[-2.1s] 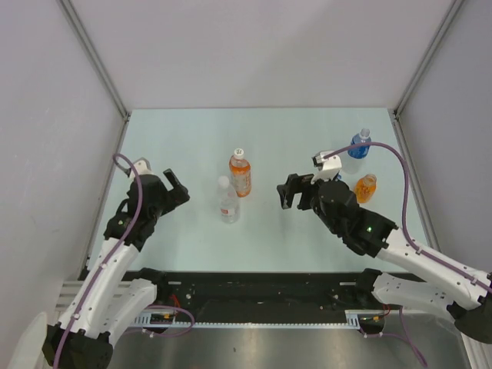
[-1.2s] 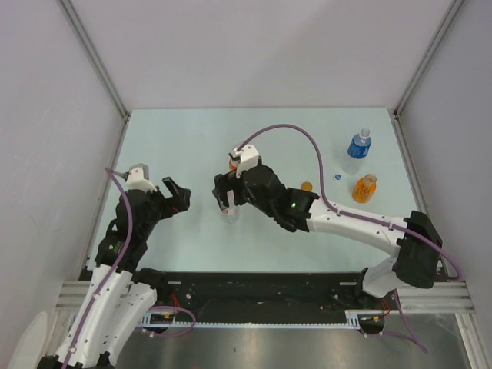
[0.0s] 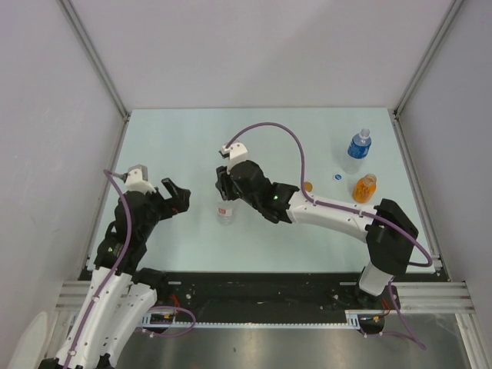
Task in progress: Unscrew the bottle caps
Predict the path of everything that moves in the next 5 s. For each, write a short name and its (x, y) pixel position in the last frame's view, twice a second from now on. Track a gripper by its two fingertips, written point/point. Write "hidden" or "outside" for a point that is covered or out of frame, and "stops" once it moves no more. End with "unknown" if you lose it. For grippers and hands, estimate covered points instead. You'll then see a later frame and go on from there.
clear bottle with red label: (225, 203) (246, 185) (262, 187) (257, 199) (249, 206) (248, 203) (248, 205) (247, 204) (245, 196) (242, 184) (243, 182)
white bottle cap: hidden hidden (294, 156) (286, 165) (279, 172) (278, 174) (277, 174) (273, 171) (267, 163) (258, 153) (258, 153)
robot's left gripper: (164, 198)/(188, 191) (183, 178)/(205, 176) (229, 168)/(236, 191) (250, 183)/(252, 210) (259, 196)/(259, 222) (257, 201)/(256, 229) (259, 205)/(258, 227) (259, 206)/(259, 225) (252, 194)/(258, 211) (242, 186)/(255, 201) (241, 187)/(258, 199)
robot's right gripper: (218, 184)/(227, 180) (245, 169)/(255, 165) (282, 157)/(289, 156) (271, 171)/(274, 168) (260, 184)/(263, 177) (261, 179)/(265, 172) (260, 181)/(264, 173) (259, 180)/(262, 173) (271, 170)/(285, 156) (267, 159)/(287, 153) (260, 161)/(280, 158)

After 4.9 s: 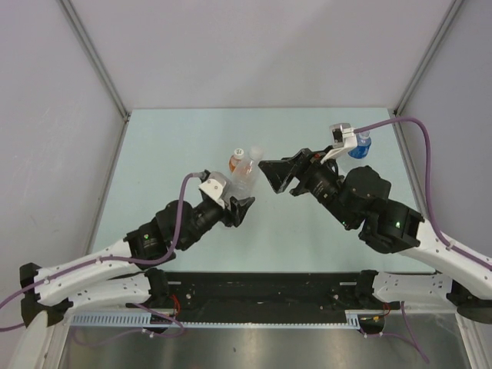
clear bottle with red label: (241, 181) (247, 184) (247, 184) (247, 184) (248, 184) (244, 192) (251, 215) (257, 244) (258, 251) (259, 244) (261, 218)
white bottle cap: (256, 152) (263, 158) (263, 158) (263, 158) (263, 158) (260, 161) (270, 179) (281, 217) (287, 231) (287, 224) (283, 193)
robot's left gripper: (238, 185)/(254, 197) (241, 187)/(258, 199) (241, 188)/(258, 200) (241, 189)/(259, 201) (241, 189)/(258, 201) (244, 193)/(257, 209) (263, 217)/(262, 238) (271, 252)/(258, 269) (271, 262)/(254, 275) (271, 258)/(256, 272) (275, 224)/(269, 244)
robot's right gripper: (261, 162)/(282, 158) (257, 160)/(275, 158) (257, 158)/(270, 157) (257, 155)/(272, 154) (258, 154)/(267, 154) (255, 157)/(262, 153) (263, 181)/(263, 170) (276, 223)/(270, 208) (283, 239)/(275, 224) (282, 233)/(274, 219) (273, 231)/(258, 198)

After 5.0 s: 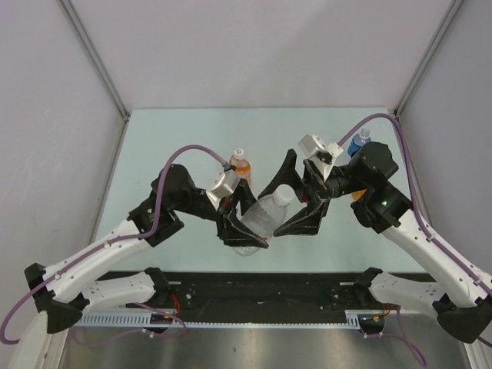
clear bottle with red label: (261, 220) (248, 177) (261, 180) (264, 181) (264, 181) (264, 181) (263, 191) (259, 213) (260, 241) (267, 247) (266, 241)
white bottle cap: (284, 194) (258, 140) (276, 153) (280, 156) hidden hidden hidden (282, 181) (291, 217) (301, 234) (304, 227)
robot's left gripper: (275, 224)/(269, 244) (256, 178)/(264, 194) (256, 185)/(271, 198) (253, 185)/(269, 197) (253, 186)/(269, 198) (254, 186)/(269, 199) (255, 188)/(270, 201) (267, 212)/(270, 232) (273, 249)/(260, 266) (277, 258)/(259, 268) (273, 256)/(256, 265)
robot's right gripper: (273, 231)/(258, 198) (272, 197)/(278, 168) (278, 162)/(295, 149) (274, 153)/(293, 148) (269, 154)/(286, 151) (274, 152)/(282, 151) (273, 155)/(281, 152) (273, 181)/(275, 170) (284, 225)/(278, 209) (295, 244)/(286, 228) (300, 244)/(292, 227)

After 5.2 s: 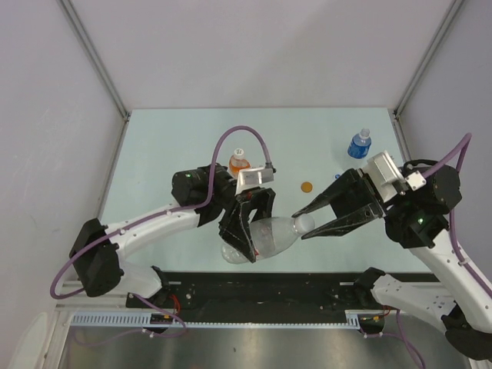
clear bottle with red label: (265, 238) (264, 228) (257, 215) (244, 202) (225, 175) (199, 176) (198, 178) (200, 179) (202, 180) (211, 182) (237, 190)
white bottle cap: (304, 224) (303, 207) (312, 173) (328, 134) hidden hidden hidden hidden hidden hidden (284, 198)
robot's left gripper: (272, 250)/(256, 258) (271, 239)/(257, 247) (269, 225)/(257, 232) (261, 202)/(254, 218) (231, 174)/(240, 188) (206, 173)/(218, 184) (203, 177)/(216, 187) (206, 178)/(219, 188) (208, 179)/(221, 189) (210, 178)/(223, 188) (252, 197)/(257, 211)
robot's right gripper: (301, 235)/(294, 219) (299, 214)/(294, 198) (305, 195)/(303, 180) (312, 132)/(321, 127) (298, 177)/(306, 176) (286, 187)/(294, 186) (282, 193)/(290, 193) (282, 197)/(290, 197) (277, 197)/(291, 198) (283, 175)/(302, 177) (278, 175)/(292, 159)

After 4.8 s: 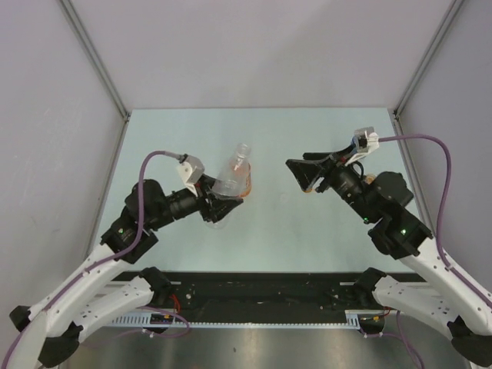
clear bottle with red label: (230, 185) (252, 200) (257, 206) (257, 208) (257, 209) (263, 200) (277, 180) (298, 156) (293, 157) (290, 160) (289, 161)
robot's left gripper: (234, 186)/(244, 199) (259, 204)/(261, 218) (264, 211)/(265, 226) (264, 212)/(265, 227) (263, 213)/(265, 227) (255, 200)/(261, 225) (224, 180)/(242, 207) (180, 168)/(209, 183) (182, 175)/(211, 188) (187, 180)/(215, 193) (189, 181)/(216, 194)
robot's right gripper: (286, 160)/(302, 154) (274, 189)/(283, 170) (267, 189)/(276, 173) (266, 192)/(272, 179) (262, 198)/(266, 189) (264, 196)/(267, 188) (286, 166)/(293, 160) (300, 145)/(311, 144) (292, 142)/(302, 142) (290, 148)/(299, 148) (288, 149)/(298, 149)

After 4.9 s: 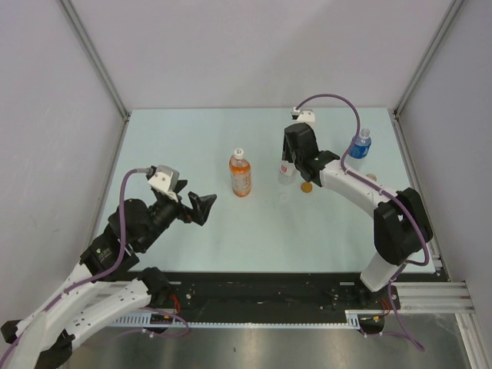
robot's left gripper: (188, 181)/(216, 194) (191, 182)/(218, 195) (192, 181)/(219, 194) (192, 181)/(219, 195) (193, 182)/(220, 195) (194, 182)/(220, 195) (191, 181)/(218, 192) (180, 186)/(208, 189) (177, 194)/(204, 197) stops
robot's right gripper: (288, 149)/(298, 149) (284, 149)/(301, 149) (283, 149)/(302, 150) (281, 150)/(301, 151) (280, 149)/(301, 149) (280, 150)/(302, 150) (274, 161)/(299, 157) (235, 171)/(257, 163) (229, 164)/(250, 157) (238, 162)/(244, 160) (235, 161)/(236, 160)

